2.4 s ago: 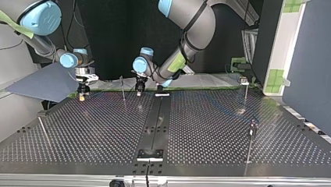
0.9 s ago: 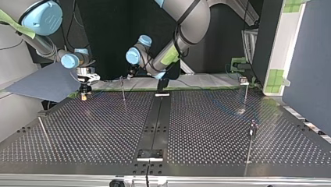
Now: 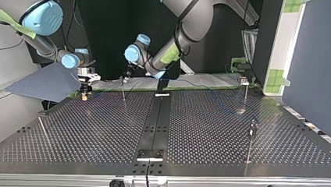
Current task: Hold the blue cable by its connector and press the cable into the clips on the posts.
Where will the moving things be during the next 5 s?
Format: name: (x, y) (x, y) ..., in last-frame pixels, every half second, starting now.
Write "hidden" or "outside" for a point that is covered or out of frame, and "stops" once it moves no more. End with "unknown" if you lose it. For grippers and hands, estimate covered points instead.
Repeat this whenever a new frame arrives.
robot's left gripper: (126, 79) (124, 74) (126, 72) (126, 72) (127, 73) (127, 73) (127, 73) (127, 73) (124, 73) (127, 77) (131, 75)

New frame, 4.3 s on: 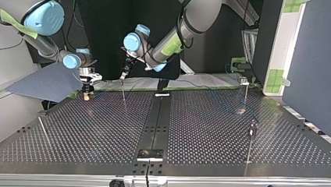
blue cable: (175, 80) (175, 80) (175, 80) (175, 80) (175, 80) (174, 81) (172, 83) (170, 86) (169, 87) stops
robot's left gripper: (124, 76) (130, 76) (133, 73) (136, 69) (143, 66) (156, 62) (162, 58) (170, 49) (177, 42) stops
robot's right gripper: (90, 97) (91, 97) (92, 97) (92, 97) (91, 98) (88, 98) (83, 99) (77, 99) (72, 103) stops

